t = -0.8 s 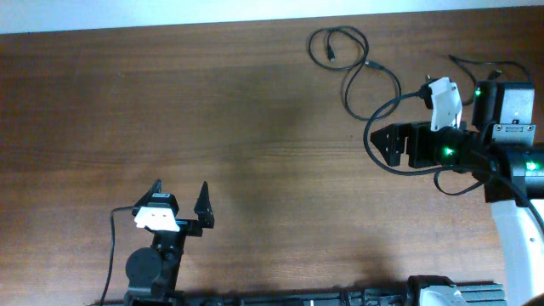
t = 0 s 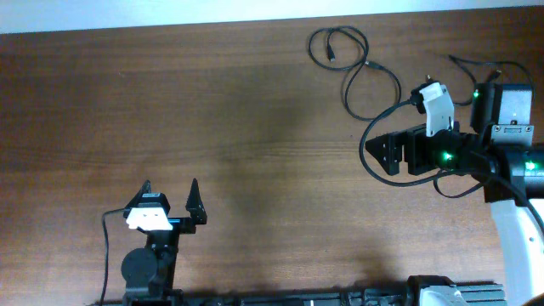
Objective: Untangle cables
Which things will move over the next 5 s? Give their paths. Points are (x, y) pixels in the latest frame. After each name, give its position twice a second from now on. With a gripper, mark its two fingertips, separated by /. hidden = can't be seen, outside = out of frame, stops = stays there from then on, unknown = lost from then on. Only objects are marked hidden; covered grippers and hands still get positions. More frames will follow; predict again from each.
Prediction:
robot's right gripper: (367, 146)/(405, 134) (368, 157)/(404, 146) (371, 157)/(409, 147) (377, 173)/(422, 150) (373, 186)/(421, 161) (376, 177)/(423, 156) (357, 184)/(399, 162) (374, 174)/(417, 165) stops

